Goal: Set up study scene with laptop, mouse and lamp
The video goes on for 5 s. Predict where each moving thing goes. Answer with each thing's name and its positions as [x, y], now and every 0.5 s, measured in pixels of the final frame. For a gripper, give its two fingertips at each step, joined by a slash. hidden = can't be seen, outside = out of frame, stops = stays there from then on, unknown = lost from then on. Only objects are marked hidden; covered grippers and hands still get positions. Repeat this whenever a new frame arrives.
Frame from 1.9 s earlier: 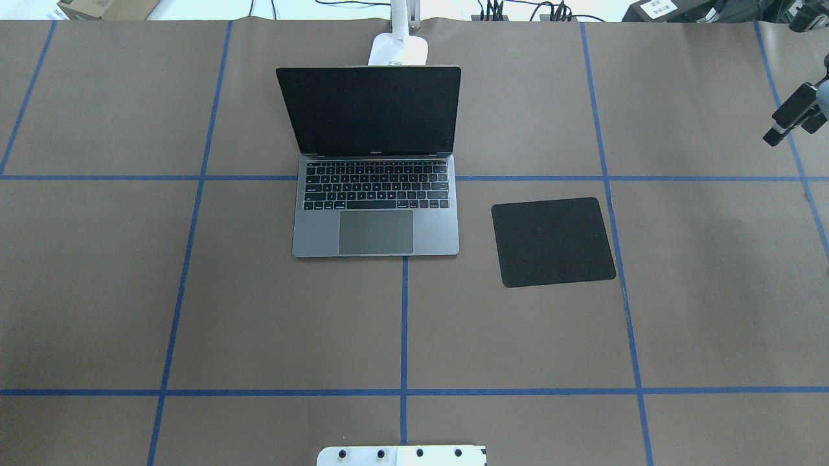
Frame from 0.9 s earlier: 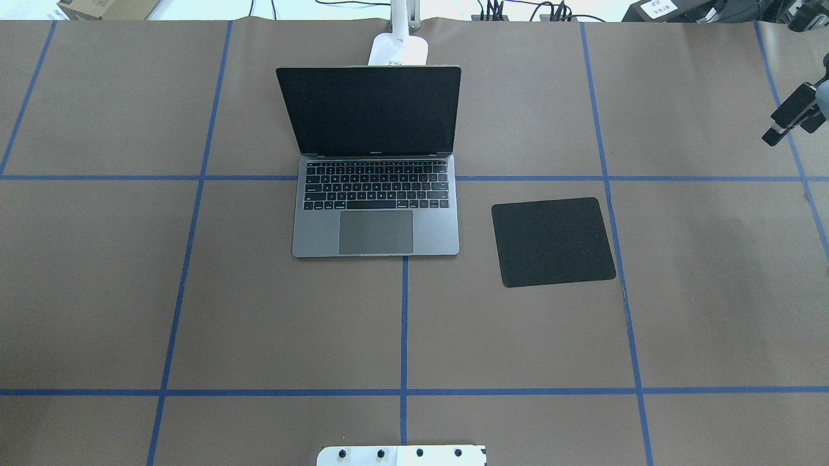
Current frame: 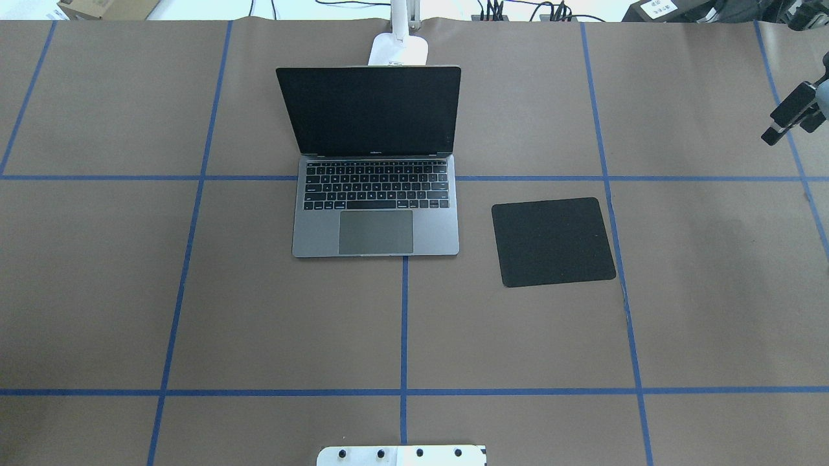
white computer mouse: hidden hidden [34, 463] [103, 423] [185, 362] [282, 305] [384, 255] [464, 241] [530, 231] [539, 238] [539, 245]
robot's left gripper: outside outside outside [113, 417]/[139, 410] [190, 343]/[215, 334] [275, 289]/[304, 283] [376, 240]/[407, 237] [469, 218]/[500, 216] [515, 222]/[545, 219] [526, 234]/[556, 231] [524, 242]/[554, 238]
robot's right gripper: [768, 142]/[804, 130] [765, 144]/[802, 132] [761, 147]/[797, 135] [759, 150]/[795, 139] [758, 151]/[794, 140] [756, 150]/[792, 138] [754, 150]/[789, 138] [753, 151]/[788, 139] stops

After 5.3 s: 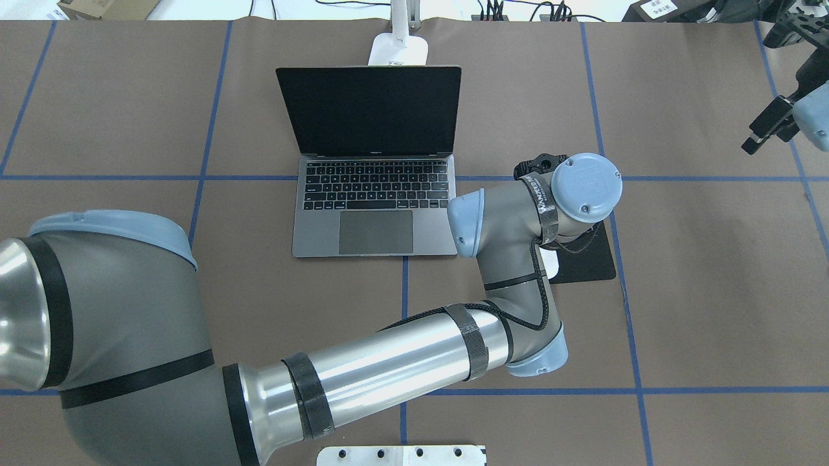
robot's left gripper: [523, 243]/[553, 238] [516, 243]/[561, 236] [514, 238]/[561, 231] [404, 244]/[452, 242] [262, 233]/[308, 240] [97, 195]/[138, 212] outside/[8, 199] outside outside outside outside
robot's right gripper: [748, 150]/[781, 138] [747, 149]/[780, 138] [746, 148]/[779, 136] [748, 145]/[782, 133] [757, 141]/[792, 130] [797, 151]/outside outside outside outside outside outside

